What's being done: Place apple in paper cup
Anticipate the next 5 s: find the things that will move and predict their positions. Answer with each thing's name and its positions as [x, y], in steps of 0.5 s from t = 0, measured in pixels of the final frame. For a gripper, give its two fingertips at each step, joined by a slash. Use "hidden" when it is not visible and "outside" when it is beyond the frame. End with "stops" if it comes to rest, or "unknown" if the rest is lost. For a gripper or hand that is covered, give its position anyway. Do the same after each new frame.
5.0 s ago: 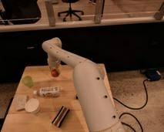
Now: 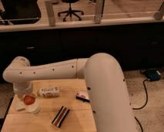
red apple: [29, 100] [29, 100] [28, 100] [27, 100] [27, 100] stops
robot's right gripper: [30, 99]/[20, 101] [29, 100]/[19, 102] [28, 100]/[18, 103] [28, 100]/[17, 103] [28, 100]/[17, 103] [28, 100]/[17, 103] [28, 100]/[17, 103] [29, 99]/[16, 103] [28, 99]/[16, 103] [29, 99]/[15, 103] [23, 100]/[22, 101]

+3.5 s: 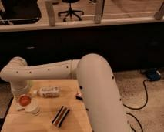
red apple: [25, 101] [25, 100] [25, 100] [26, 100] [27, 100] [27, 101] [27, 101] [29, 103] [33, 106] stops
robot's right gripper: [29, 99]/[16, 103] [28, 99]/[16, 103] [29, 99]/[15, 103] [23, 100]/[22, 101] [24, 100]/[22, 101] [31, 99]/[18, 103] [36, 98]/[12, 105] [36, 98]/[12, 105] [35, 98]/[12, 106] stops

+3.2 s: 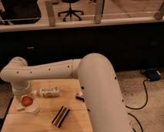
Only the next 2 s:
red apple: [27, 101] [30, 104] [33, 106] stops

